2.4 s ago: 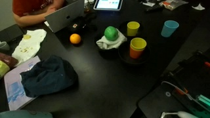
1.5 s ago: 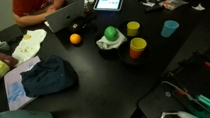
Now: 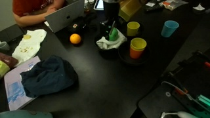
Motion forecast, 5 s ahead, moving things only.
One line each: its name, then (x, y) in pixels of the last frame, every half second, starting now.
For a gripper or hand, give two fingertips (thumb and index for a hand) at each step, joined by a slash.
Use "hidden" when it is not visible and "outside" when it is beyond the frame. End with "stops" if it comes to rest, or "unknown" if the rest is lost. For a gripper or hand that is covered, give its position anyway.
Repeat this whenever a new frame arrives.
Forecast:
green ball: (111, 33) (111, 33) (111, 34) (109, 37) (105, 49) (105, 61) (106, 64) (108, 66) (110, 65) (112, 63) (109, 64)
gripper: (118, 29)/(108, 39) (116, 29)/(107, 39) (115, 29)/(108, 38) (112, 30)/(105, 39) (109, 41)/(100, 51) (109, 56)/(101, 67) (110, 60)/(104, 70) (106, 56)/(97, 67) (107, 33)/(97, 43) (112, 38)/(103, 47) (111, 35)/(103, 46)

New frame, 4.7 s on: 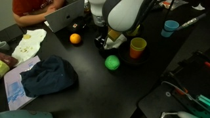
green ball: (112, 63) (108, 64) (106, 65) stops
white cloth: (112, 40) (113, 38) (114, 36) (115, 35) (115, 36) (115, 36) (113, 39) (108, 38) (113, 28) (124, 13) (135, 2)
deep black bowl: (108, 44) (110, 40) (111, 37) (111, 37) (111, 37) (110, 37) (109, 39) (105, 39) stops
gripper: (112, 39)/(103, 49) (111, 34)/(103, 44) (109, 33)/(100, 42) (112, 28)/(102, 36) (114, 31)/(105, 39) (115, 37)/(111, 40) (112, 41)/(111, 42) (104, 36)/(103, 37) (100, 12)/(99, 13) outside outside

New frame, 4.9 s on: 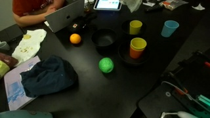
white cloth: (132, 1) (144, 6) (150, 16) (157, 25) (161, 36) (159, 48) (156, 49) (142, 45) (136, 41) (136, 40) (134, 45)
wide black bowl: (134, 53) (134, 53) (134, 53) (134, 53) (134, 53) (134, 53) (133, 53) (129, 55) (128, 56) (128, 56) (126, 61)
orange cup: (136, 51) (136, 51) (136, 51) (136, 51) (136, 51) (136, 51) (135, 51) (128, 52) (125, 53) (125, 53) (123, 57)
yellow cup: (138, 46) (138, 46) (138, 46) (138, 46) (138, 46) (138, 46) (136, 46) (129, 47) (126, 48) (126, 48) (124, 53)
shallow black bowl: (134, 28) (134, 28) (134, 28) (134, 28) (134, 28) (134, 28) (134, 28) (132, 27) (131, 24) (131, 22) hidden
hand on the left: outside outside outside (13, 50)/(11, 52) (12, 55)/(9, 57) (11, 59)/(6, 61) (10, 55)/(5, 56) outside outside outside outside
hand on the right: (24, 14)/(26, 16) (24, 14)/(26, 16) (24, 14)/(26, 16) (23, 13)/(24, 17) (24, 14)/(23, 19) (24, 15)/(24, 20) (21, 13)/(20, 19) (25, 7)/(26, 12) outside outside outside
gripper: outside outside (151, 8)/(149, 10) (162, 12)/(160, 13) (165, 28)/(163, 29) (160, 40)/(158, 41) (151, 44)/(149, 44) (136, 41)/(135, 42) (130, 37)/(129, 38) (134, 34)/(133, 35) (129, 43)/(127, 44)

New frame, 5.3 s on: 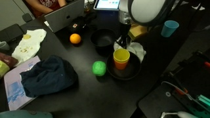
green ball: (99, 69) (94, 61) (88, 54) (84, 48) stops
white cloth: (131, 50) (134, 47) (137, 43) (140, 40) stops
wide black bowl: (124, 66) (123, 67) (123, 69) stops
gripper: (127, 49)/(125, 50) (129, 49)/(127, 50) (135, 37)/(134, 38) (140, 32)/(138, 33) (145, 28)/(137, 33) (151, 32)/(137, 40) (153, 39)/(140, 45) (153, 41)/(141, 47) (154, 48)/(142, 54) (149, 50)/(137, 55) (143, 53)/(137, 55)

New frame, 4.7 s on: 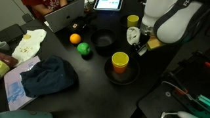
gripper: (147, 51)/(136, 55) (142, 54)/(138, 55) (145, 54)/(144, 54) (147, 47)/(146, 47) (146, 30)/(146, 31) (150, 28)/(148, 29) (150, 34)/(140, 38) (148, 29)/(133, 30) (150, 28)/(135, 28) (156, 31)/(141, 30) (151, 37)/(136, 36)

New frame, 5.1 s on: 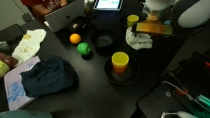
white cloth: (138, 39) (137, 40) (137, 40) (137, 40) (137, 40) (138, 36) (140, 32) (146, 28) (152, 24) (150, 34) (150, 44)
yellow cup: (133, 21) (133, 21) (133, 21) (133, 21) (133, 21) (133, 21) (133, 21) (133, 19) (133, 17) stops
gripper: (150, 38)/(135, 36) (146, 38)/(131, 36) (142, 37)/(128, 35) (140, 38)/(127, 36) (135, 38)/(131, 38) (134, 39)/(133, 39) (140, 22)/(139, 22) (150, 16)/(149, 16) (155, 14)/(154, 14) (151, 31)/(149, 31) (149, 49)/(145, 50)

